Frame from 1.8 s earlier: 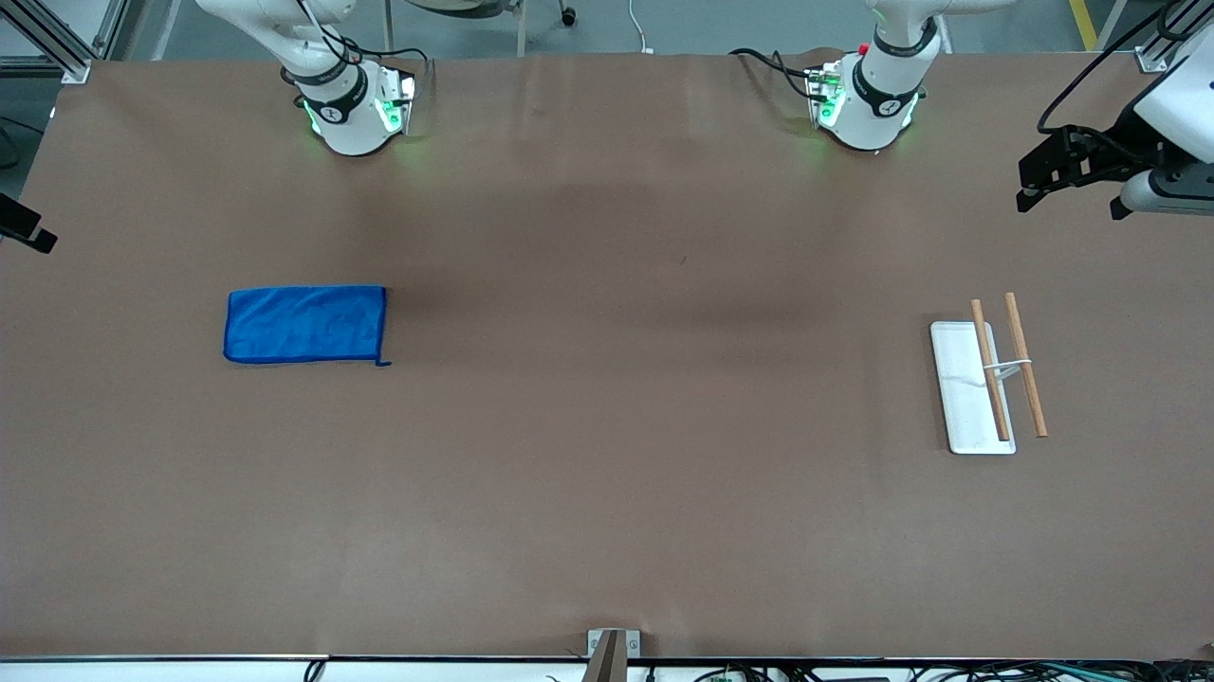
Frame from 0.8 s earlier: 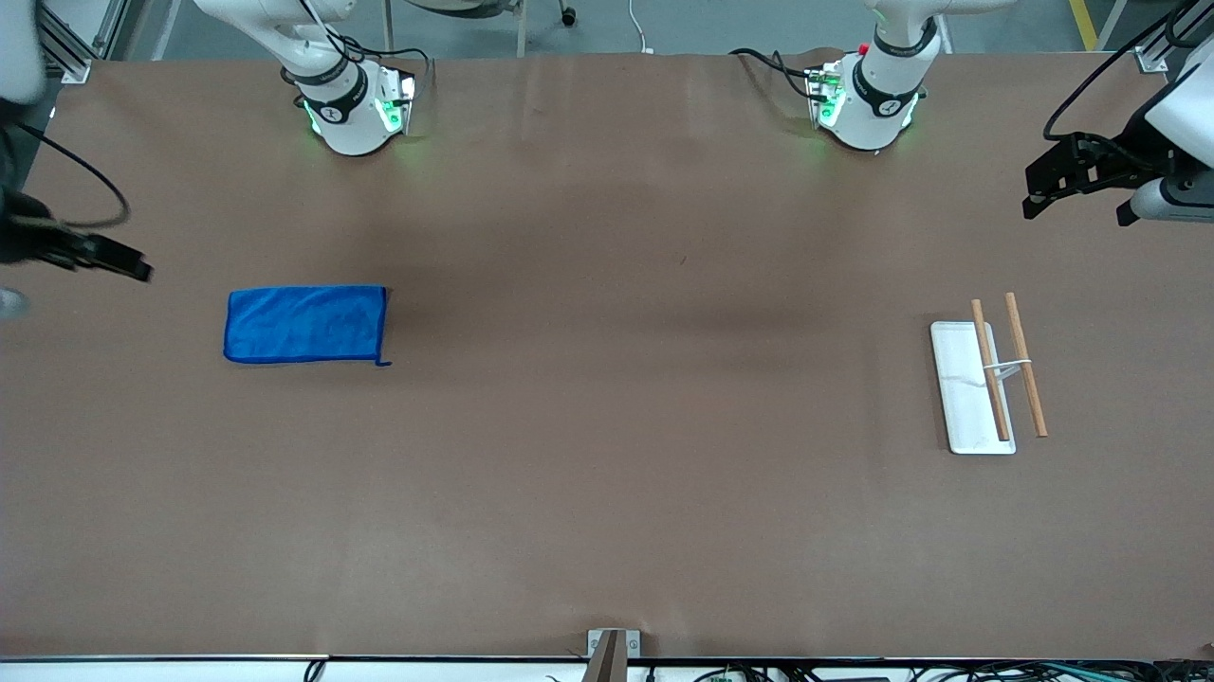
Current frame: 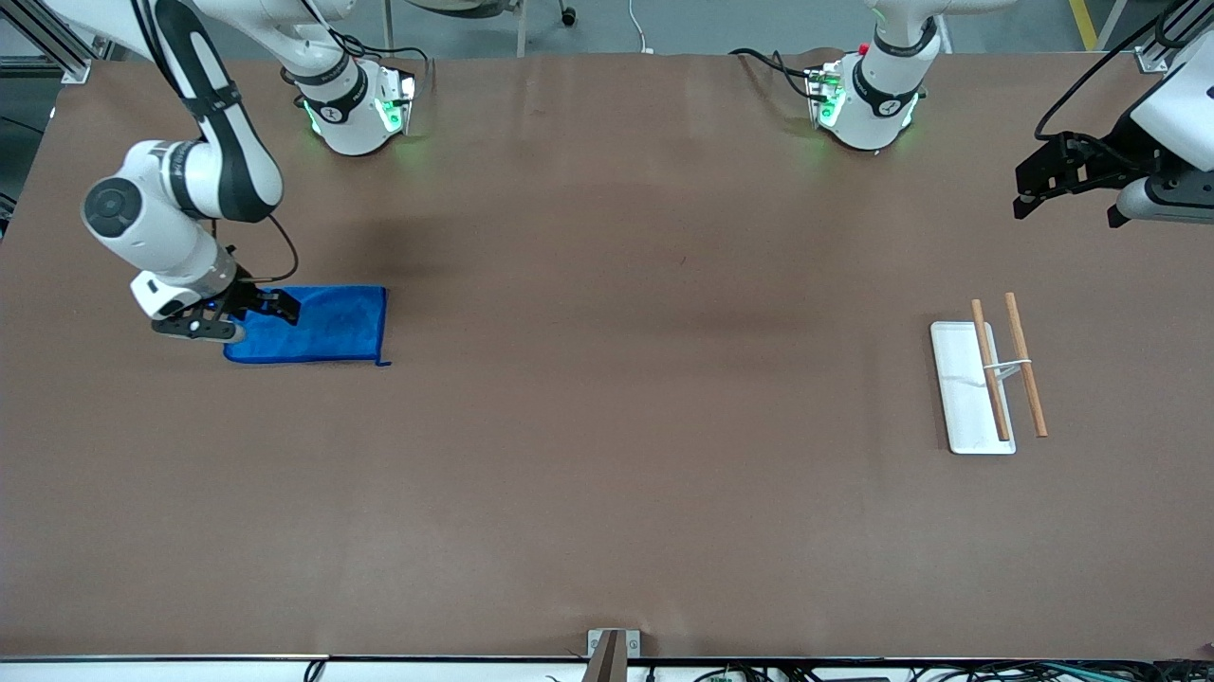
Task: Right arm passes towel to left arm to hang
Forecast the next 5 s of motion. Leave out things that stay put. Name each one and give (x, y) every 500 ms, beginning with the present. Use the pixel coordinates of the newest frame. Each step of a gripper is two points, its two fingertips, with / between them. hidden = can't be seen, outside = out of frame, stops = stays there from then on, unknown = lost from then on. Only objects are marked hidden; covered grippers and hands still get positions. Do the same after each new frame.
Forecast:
blue towel: (305, 324) (305, 324) (305, 324) (309, 325) (313, 327) (340, 326) (452, 318) (565, 309) (625, 279) (646, 273) (657, 280)
robot's left gripper: (1018, 213)/(1104, 221) (1018, 214)/(1104, 222) (1010, 228)/(1094, 236) (1013, 233)/(1097, 241) (1013, 237)/(1099, 245) (1016, 238)/(1101, 246) (1000, 227)/(1083, 239) (840, 276)/(893, 303) (753, 334)/(773, 342) (737, 293)/(729, 295) (732, 285)/(709, 288)
robot's right gripper: (242, 315)/(291, 319) (267, 319)/(311, 322) (280, 324)/(308, 326) (294, 329)/(295, 329) (281, 313)/(283, 314) (311, 316)/(314, 316) (437, 342)/(439, 342) (557, 314)/(559, 314) (617, 264)/(618, 264) (636, 265)/(636, 266) (652, 273)/(652, 274)

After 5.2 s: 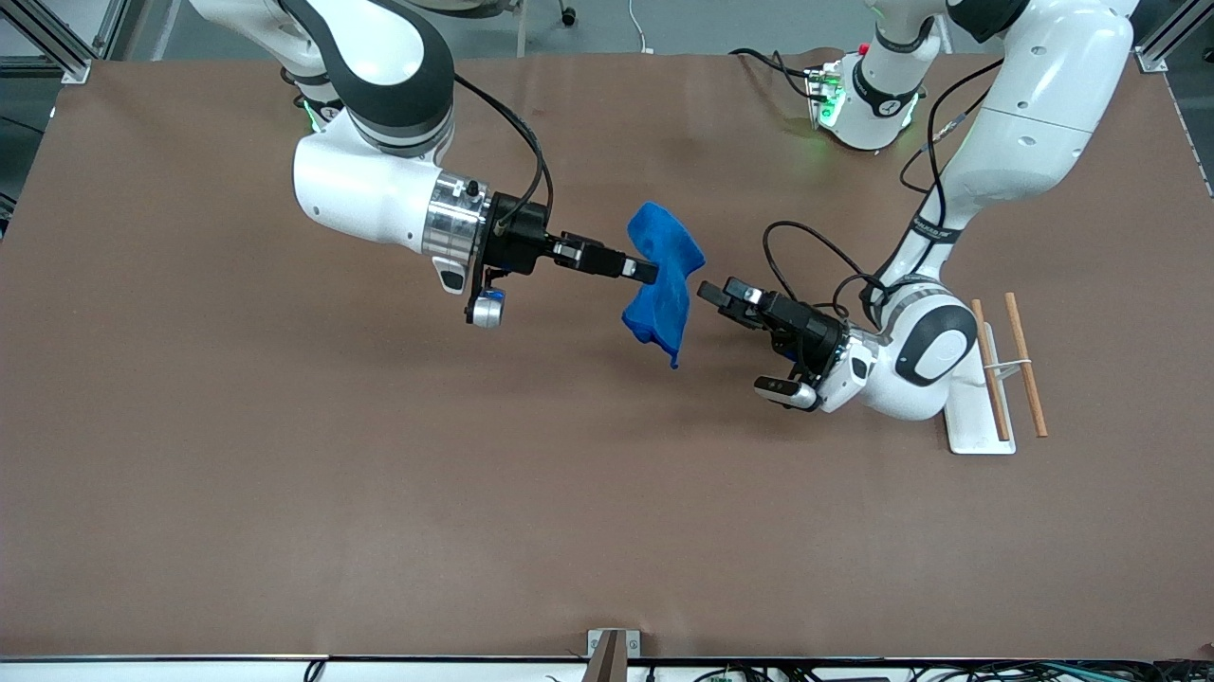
blue towel: (662, 282) (658, 288) (657, 285) (660, 288) (665, 296) (668, 305) (671, 314) (725, 353) (780, 394) (845, 422) (890, 401)
robot's left gripper: (725, 283)/(700, 286) (709, 292)/(681, 296) (704, 315)/(678, 318) (700, 322)/(674, 325) (703, 329)/(684, 331) (692, 329)/(691, 329) (705, 336)/(703, 336) (711, 356)/(710, 356) (762, 375)/(763, 374) (860, 399)/(861, 398) (952, 382)/(953, 380)
robot's right gripper: (654, 273)/(655, 274) (654, 275)/(655, 275) (654, 275)/(655, 275) (654, 275)/(655, 275) (654, 275)/(655, 275) (654, 275)/(655, 276) (647, 279)/(652, 282) (535, 328)/(554, 337) (348, 356)/(388, 365) (149, 315)/(202, 332) outside/(60, 249)

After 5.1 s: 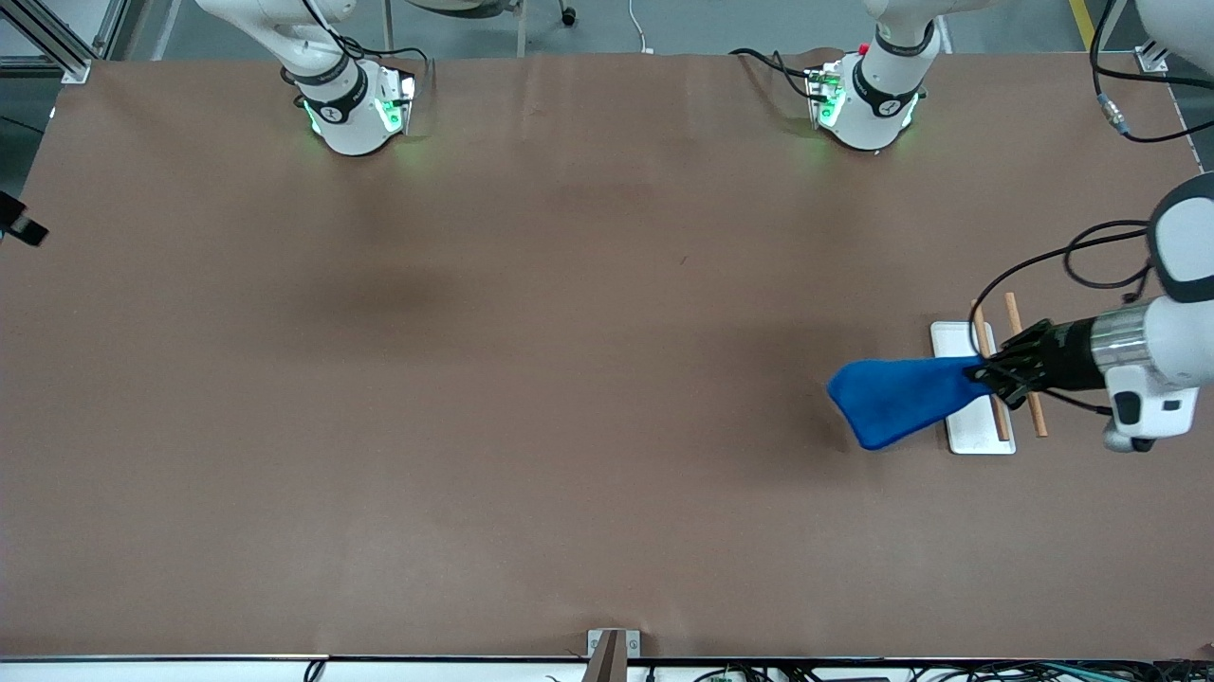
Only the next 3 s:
blue towel: (897, 396) (1012, 361) (1018, 362) (1020, 364) (992, 366) stops
robot's left gripper: (971, 373)/(972, 371) (1073, 348)/(1075, 347) (1111, 344)/(1113, 343) (1126, 365)/(1129, 363) (1115, 381)/(1142, 371) (1134, 388)/(1195, 375) (1108, 315)/(1186, 307)
robot's right gripper: outside/(39, 236) outside/(64, 239) outside/(67, 246) outside/(63, 245) stops

